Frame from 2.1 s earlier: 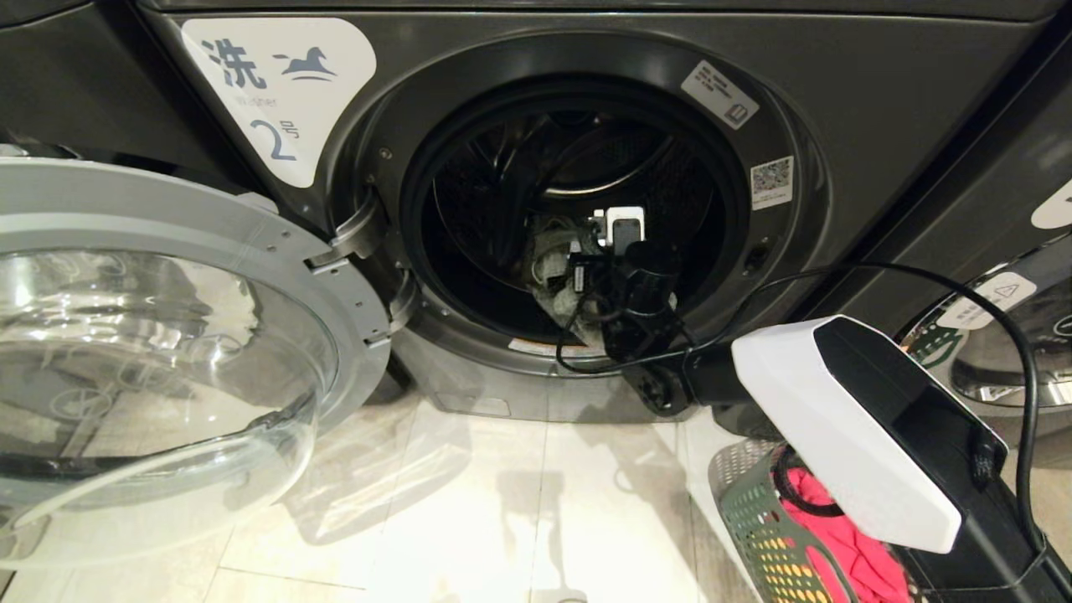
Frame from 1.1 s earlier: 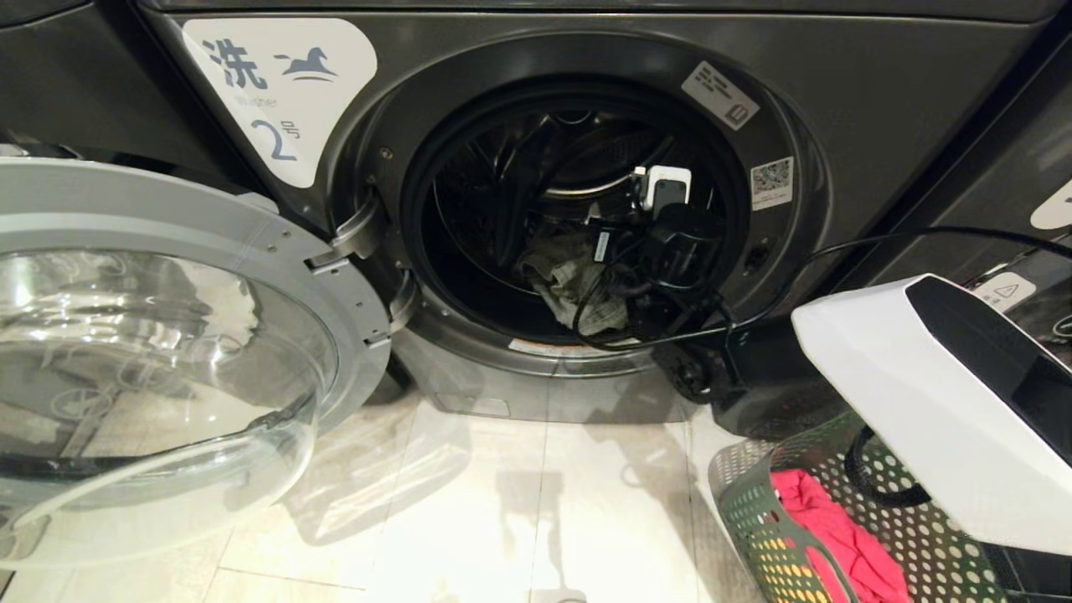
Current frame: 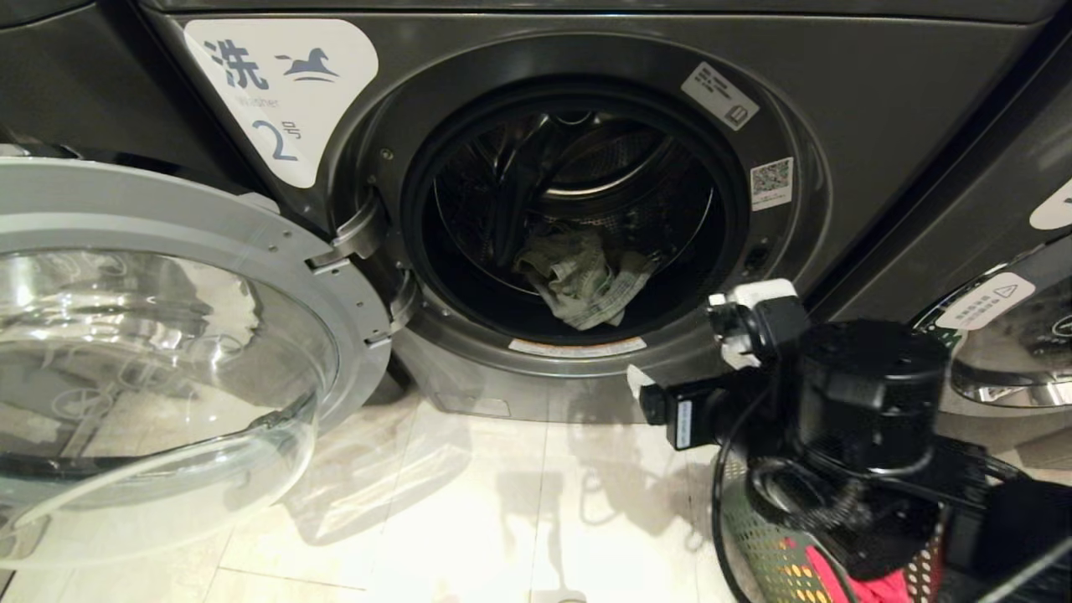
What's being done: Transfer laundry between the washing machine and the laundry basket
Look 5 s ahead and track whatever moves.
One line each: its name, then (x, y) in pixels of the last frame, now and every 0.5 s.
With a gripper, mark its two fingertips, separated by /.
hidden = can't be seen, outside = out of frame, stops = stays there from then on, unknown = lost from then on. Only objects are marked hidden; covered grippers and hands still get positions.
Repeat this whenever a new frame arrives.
grey garment: (585, 278) (585, 278) (585, 278) (585, 278) (585, 278) (585, 278) (582, 277) (463, 288) (340, 314) (305, 328) (305, 328)
green laundry basket: (868, 536) (868, 536) (868, 536) (868, 536) (868, 536) (868, 536) (865, 533) (786, 492) (697, 454) (668, 446) (668, 446)
pink-red garment: (841, 543) (841, 543) (841, 543) (841, 543) (841, 543) (841, 543) (839, 540) (762, 498) (683, 465) (660, 457) (660, 457)
yellow garment: (804, 578) (804, 578) (804, 578) (804, 578) (804, 578) (804, 578) (802, 575) (729, 531) (655, 500) (635, 496) (635, 496)
round washing machine door: (126, 360) (126, 360) (126, 360) (126, 360) (126, 360) (126, 360) (124, 360) (59, 451) (13, 553) (7, 580) (7, 580)
robot's right gripper: (635, 366)/(734, 350) (753, 459)/(867, 440) (973, 562)/outside outside (992, 567)/outside (995, 564)/outside (996, 543)/outside (997, 547)/outside (994, 539)/outside (964, 542)/(1068, 562) (929, 545)/(1022, 561)

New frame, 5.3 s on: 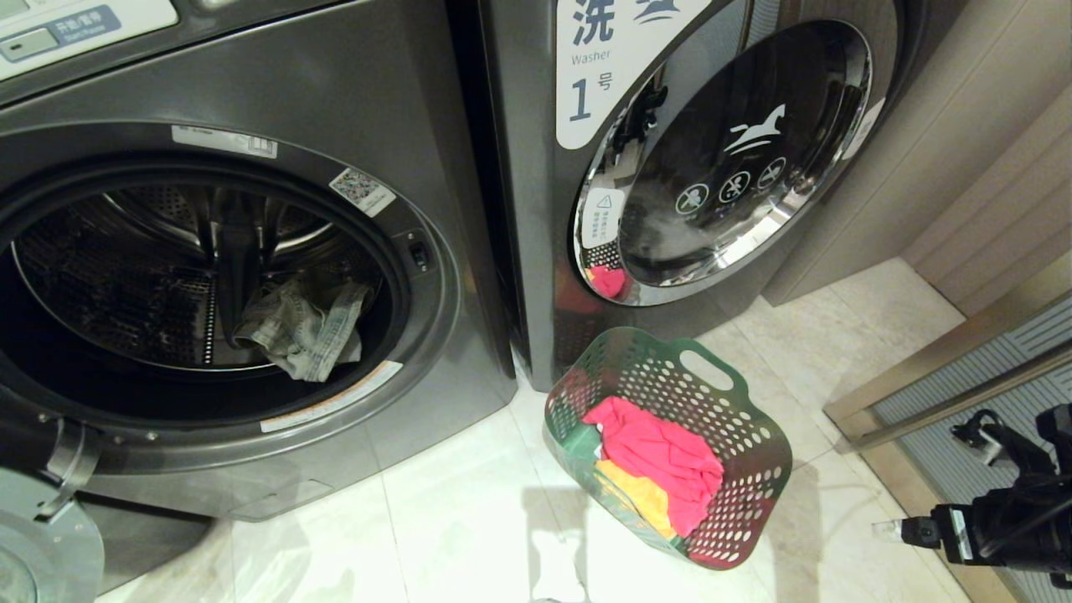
grey garment: (305, 328) (291, 313) (268, 292) (256, 283) stops
green laundry basket: (668, 446) (672, 436) (679, 421) (682, 415) (682, 415) (682, 415) (682, 415) (682, 416) (686, 419) (704, 430) (705, 430)
pink-red garment: (660, 457) (662, 445) (665, 424) (667, 415) (667, 415) (667, 415) (667, 415) (667, 415) (670, 417) (683, 425) (683, 425)
yellow garment: (635, 496) (635, 483) (637, 466) (637, 459) (637, 459) (637, 459) (637, 459) (637, 459) (640, 460) (654, 468) (655, 469)
robot's right gripper: (886, 536)/(969, 544) (812, 506)/(883, 501) (780, 493)/(845, 480) (772, 462)/(839, 444) (732, 451)/(794, 435) (709, 453)/(769, 439) (710, 455)/(772, 452) (718, 460)/(779, 460) (724, 470)/(788, 468) (751, 471)/(824, 468) (747, 470)/(819, 467)

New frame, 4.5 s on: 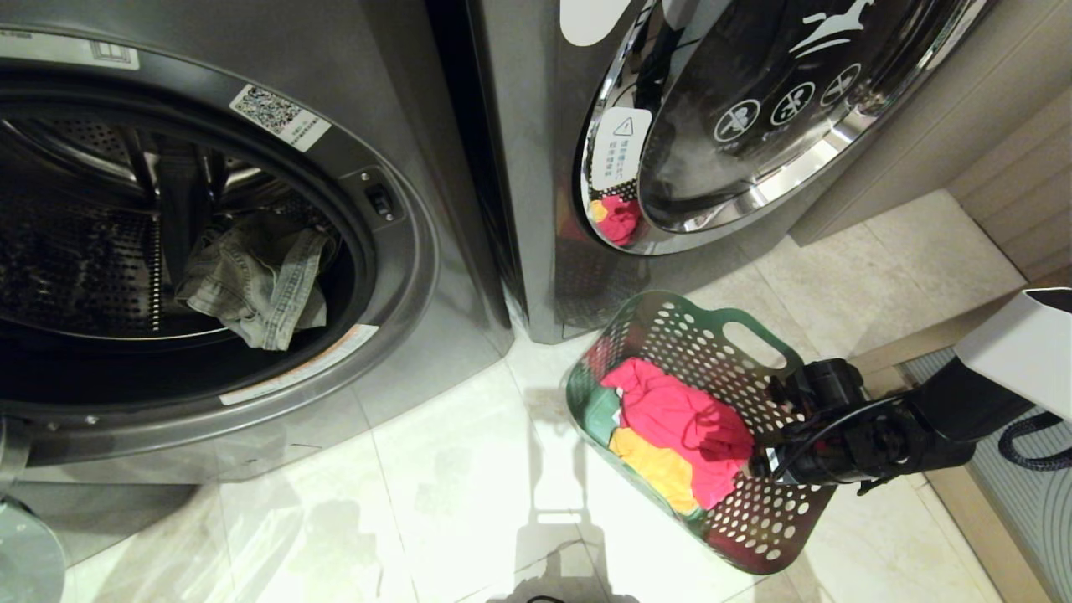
grey garment: (256, 283) (256, 283) (269, 278) (305, 266) (345, 256) (385, 246) (409, 240) stops
green laundry basket: (705, 430) (705, 430) (716, 434) (742, 444) (767, 455) (792, 466) (807, 472) stops
pink-red garment: (683, 425) (683, 425) (690, 427) (708, 434) (730, 445) (752, 456) (766, 462) stops
yellow garment: (655, 469) (655, 469) (661, 471) (679, 476) (700, 484) (721, 491) (734, 496) stops
round washing machine door: (3, 596) (3, 596) (4, 588) (6, 565) (10, 536) (14, 507) (17, 489) stops
robot's right gripper: (750, 471)/(823, 468) (747, 470)/(819, 467) (747, 471)/(819, 467) (747, 472)/(819, 469) (753, 477)/(826, 475) (783, 485)/(858, 498) (766, 483)/(832, 493) (759, 502)/(820, 505) (761, 508)/(822, 512) (764, 519)/(826, 522) (763, 520)/(824, 521)

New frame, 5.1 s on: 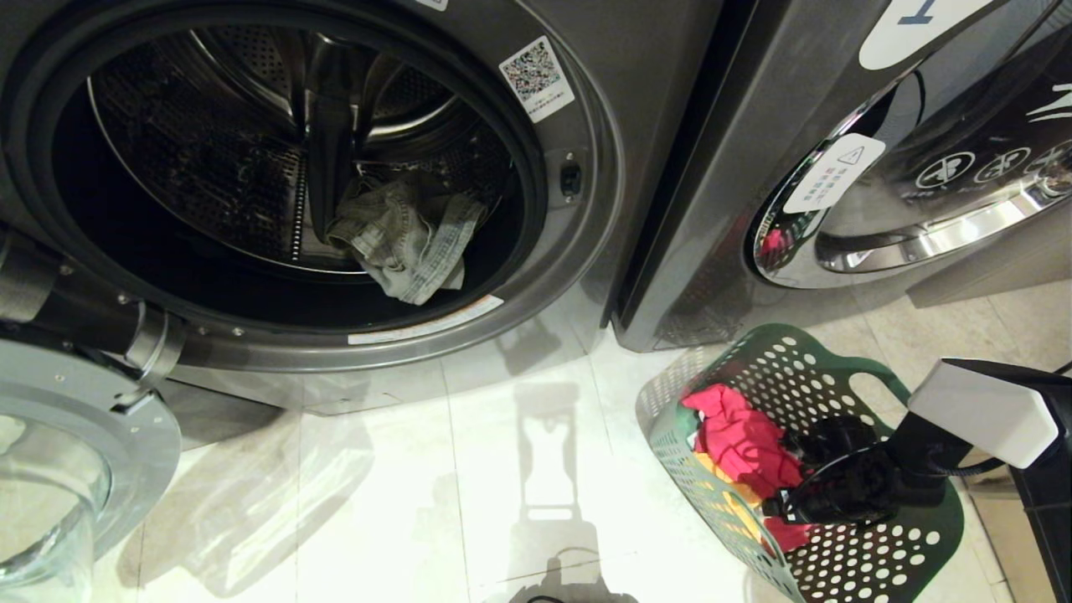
robot's right gripper: (763, 518)/(824, 519) (790, 465)/(860, 468) (849, 480)/(945, 482) (870, 526)/(975, 526) (868, 531)/(972, 536) (846, 520)/(946, 530) (826, 508)/(920, 519) (819, 512)/(911, 525) (815, 514)/(906, 526) (819, 502)/(909, 517) (818, 496)/(905, 513)

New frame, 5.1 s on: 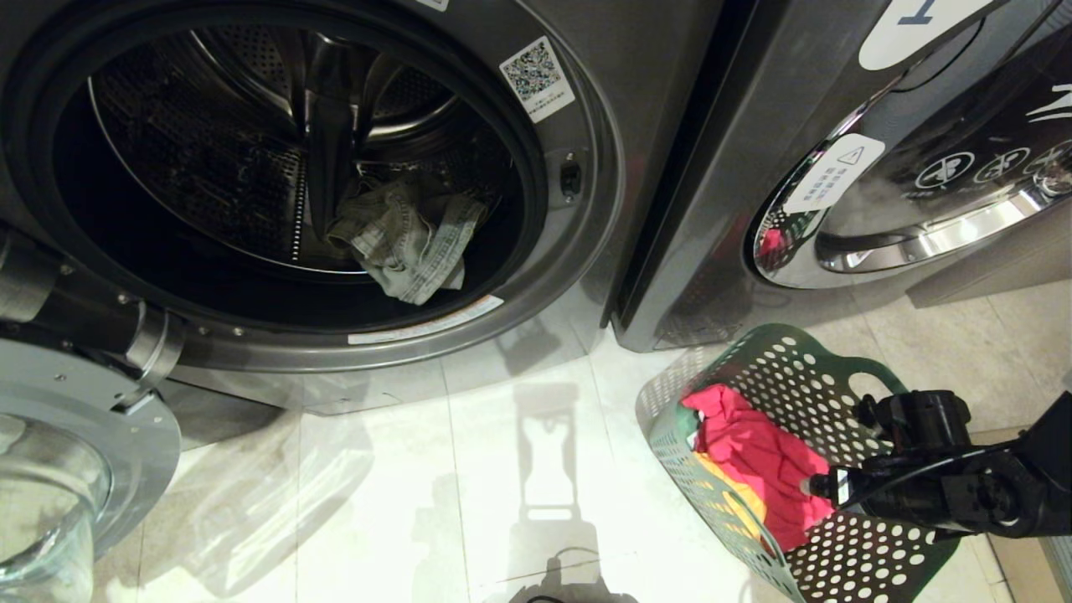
round washing machine door: (17, 489) (17, 489) (17, 489) (17, 489) (28, 500) (47, 516) (45, 515) (35, 507) (36, 508) (45, 515) (49, 518)
robot's right gripper: (812, 491)/(897, 507) (775, 462)/(847, 476) (768, 478)/(827, 482) (761, 500)/(814, 495) (744, 492)/(792, 479) (732, 501)/(777, 485) stops

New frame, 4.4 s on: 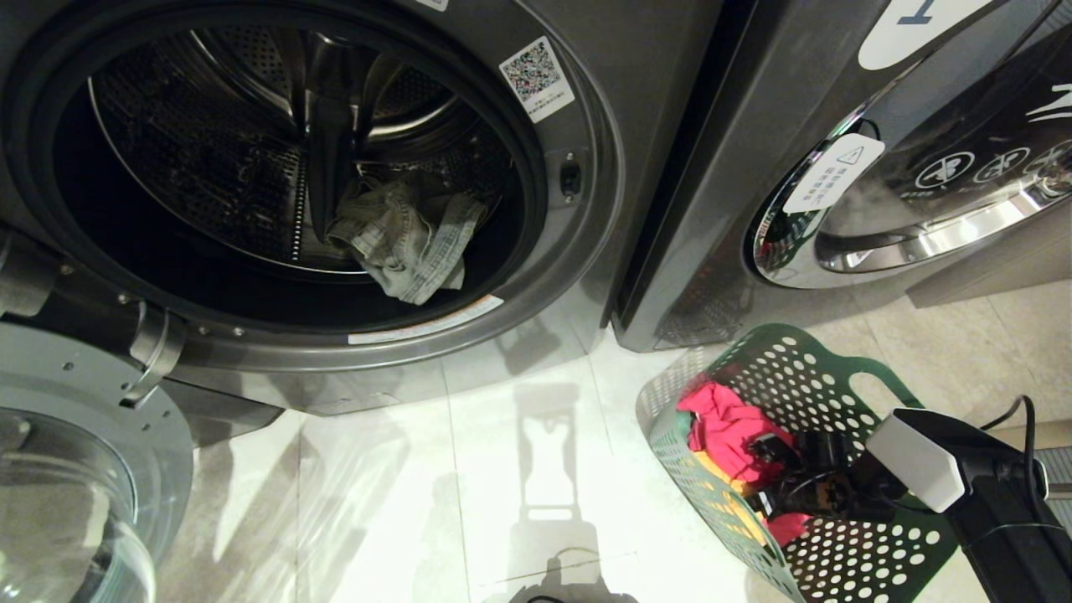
pink-red garment: (754, 457) (754, 457) (754, 457) (756, 455) (759, 452) (761, 448) (773, 435) (795, 419) (820, 398) (809, 361) (772, 308)
yellow garment: (734, 496) (734, 496) (734, 496) (736, 494) (739, 490) (743, 486) (760, 476) (787, 463) (806, 446) (791, 417) (751, 374)
robot's right gripper: (740, 503)/(785, 487) (739, 500)/(784, 485) (742, 509)/(783, 494) (757, 504)/(769, 500) (763, 500)/(765, 499) (776, 489)/(778, 489) (808, 465)/(810, 464) (856, 451)/(859, 450) (908, 416)/(912, 414) (894, 393)/(898, 391) (836, 306)/(839, 304)

